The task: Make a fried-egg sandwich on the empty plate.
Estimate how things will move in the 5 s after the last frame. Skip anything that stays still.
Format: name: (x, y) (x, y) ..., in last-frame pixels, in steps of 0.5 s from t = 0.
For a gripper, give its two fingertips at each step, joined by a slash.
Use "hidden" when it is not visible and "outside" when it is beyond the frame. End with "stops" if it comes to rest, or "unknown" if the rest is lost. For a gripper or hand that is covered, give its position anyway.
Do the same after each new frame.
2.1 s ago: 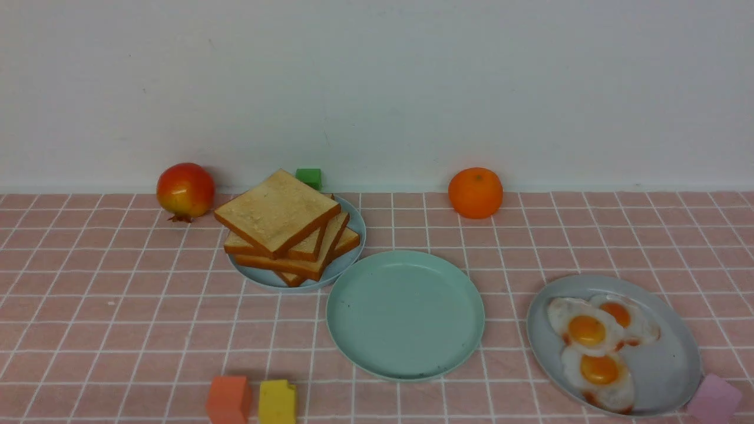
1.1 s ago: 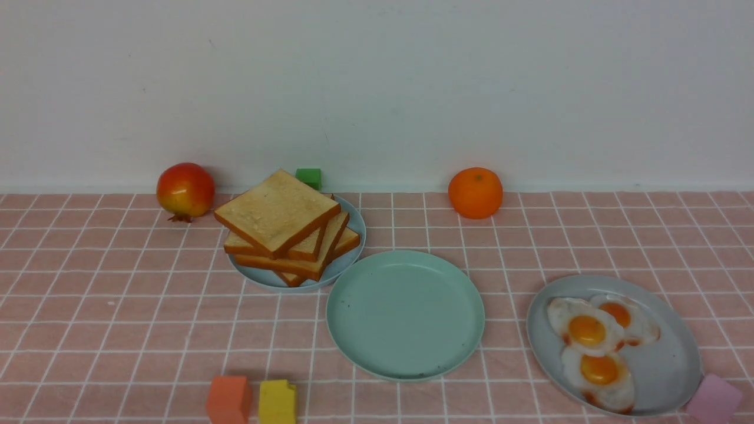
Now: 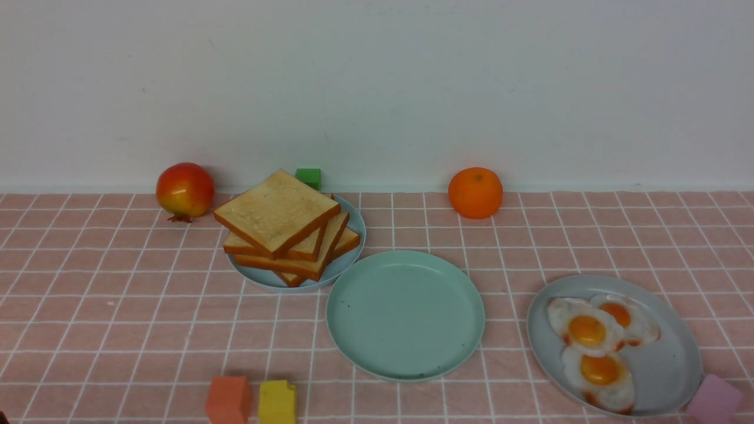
toast slice: (277, 212) (277, 212) (277, 212) (277, 212) (277, 212) (277, 212) (277, 212) (276, 211) (339, 239) (403, 268) (412, 287)
robot's left gripper: outside outside outside (48, 209)/(73, 191) (176, 215)/(196, 204) (194, 205)/(220, 187) (213, 218)/(235, 200) (224, 219)/(231, 214) (216, 167)/(221, 163) (346, 258)/(352, 254) (356, 276)/(362, 271)
robot's right gripper: outside outside outside (737, 240)/outside (609, 372)/(634, 372) (571, 357)/(594, 350) (568, 326)/(590, 320) (567, 314)/(589, 308) (572, 328)/(595, 321) (716, 296)/(749, 299) (731, 298)/outside

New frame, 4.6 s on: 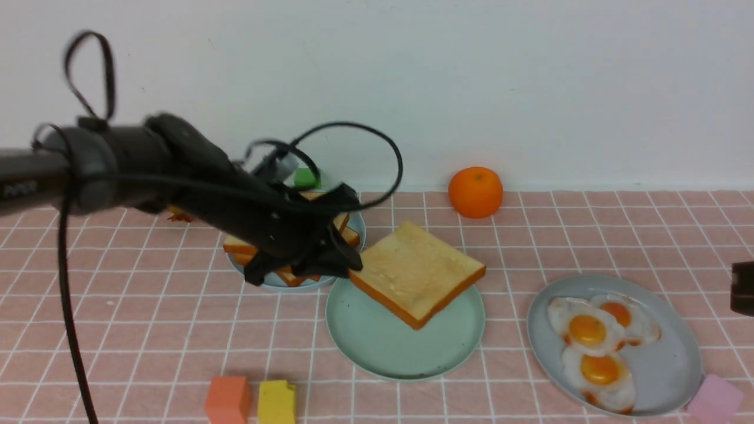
toast slice: (416, 273) (410, 291) (405, 309) (401, 323) stops
robot's left gripper: (354, 270)/(359, 265) (357, 280)/(363, 275) (347, 317)/(364, 302) (314, 309)/(367, 291) (265, 268)/(299, 269) (256, 282)/(275, 282) stops
robot's right gripper: (728, 298)/outside (731, 298)/outside (731, 296)/outside (732, 301)/outside (632, 311)/(673, 324) (604, 316)/(635, 337) (598, 317)/(627, 336) (595, 322)/(622, 341) (609, 331)/(609, 331) (619, 314)/(620, 315) (606, 327)/(628, 348)

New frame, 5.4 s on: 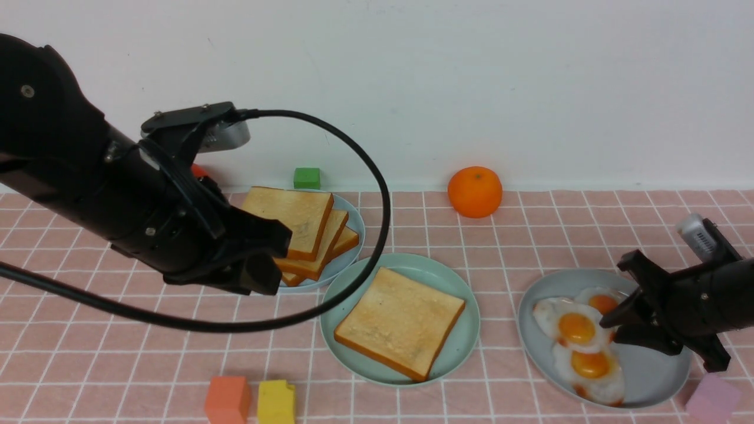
fried egg: (573, 324) (571, 323) (569, 322) (579, 327) (595, 339) (590, 336) (584, 333) (540, 325) (469, 313) (398, 302) (393, 304)
fried egg: (589, 370) (588, 369) (587, 367) (587, 367) (589, 367) (583, 364) (577, 361) stops
robot's left gripper: (254, 282)/(277, 283) (254, 283)/(277, 283) (254, 283)/(277, 283) (253, 284)/(277, 285) (253, 285)/(277, 285) (252, 287)/(276, 287) (252, 290)/(275, 290) (251, 292)/(275, 293) (249, 292)/(273, 293) (233, 283)/(258, 284) (223, 284)/(248, 285)
robot's right gripper: (598, 320)/(612, 334) (595, 327)/(608, 341) (597, 328)/(604, 336) (610, 317)/(616, 322) (628, 334)/(635, 338) (618, 329)/(648, 346) (607, 336)/(627, 350) (619, 333)/(628, 341) (609, 274)/(614, 278) (435, 286)/(439, 289) (419, 283)/(424, 285)

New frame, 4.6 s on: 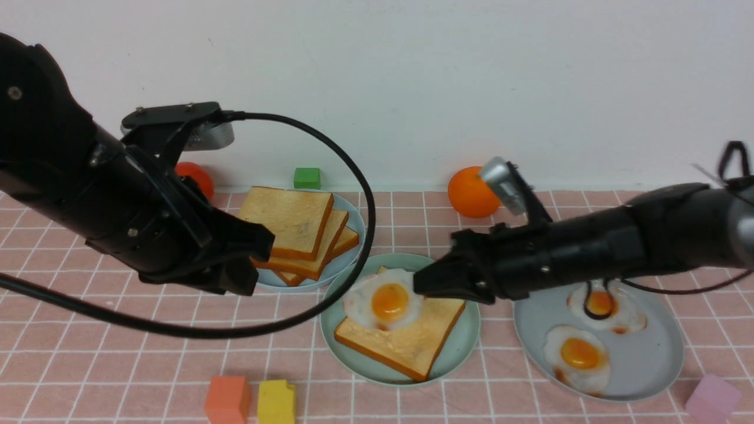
toast slice: (278, 223) (278, 223) (278, 223) (278, 223) (278, 223) (278, 223) (282, 220) (305, 223) (363, 247) (409, 285) (400, 297)
fried egg: (384, 299) (396, 305) (408, 311) (410, 312) (410, 312) (410, 312) (410, 312) (410, 312) (410, 312) hidden hidden
robot's left gripper: (229, 282)/(254, 283) (223, 285)/(248, 286) (223, 285)/(248, 287) (192, 245)/(217, 241) (188, 227)/(218, 213) (218, 229)/(243, 218) (244, 226)/(247, 225) (240, 201)/(243, 200) (345, 251)/(348, 251) (366, 269)/(369, 269) (361, 281)/(364, 280)
robot's right gripper: (416, 284)/(421, 287) (424, 287)/(428, 289) (427, 294)/(445, 297) (476, 248)/(507, 244) (482, 336)/(517, 320) (479, 354)/(513, 334) (482, 355)/(516, 334) (497, 350)/(530, 327) (622, 322)/(669, 298) (630, 320)/(679, 298) (630, 318)/(678, 297)

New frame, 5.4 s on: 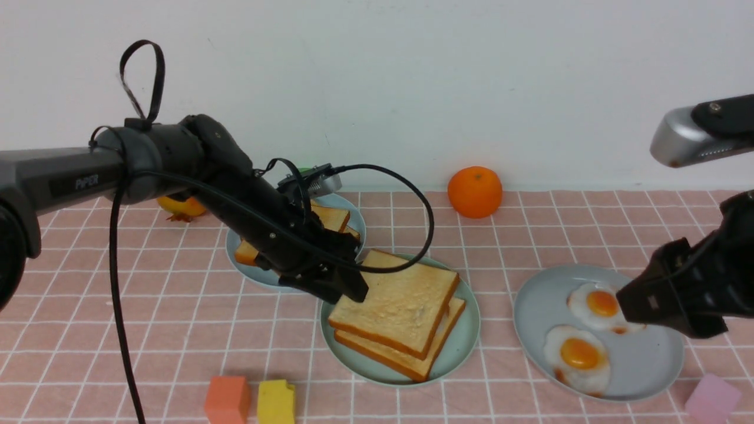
robot's left gripper: (344, 298)/(367, 297) (318, 218)/(355, 214) (244, 153)/(245, 153) outside outside outside outside outside stops
robot's right gripper: (623, 308)/(672, 288) (685, 237)/(698, 232) outside outside outside outside outside outside outside outside outside

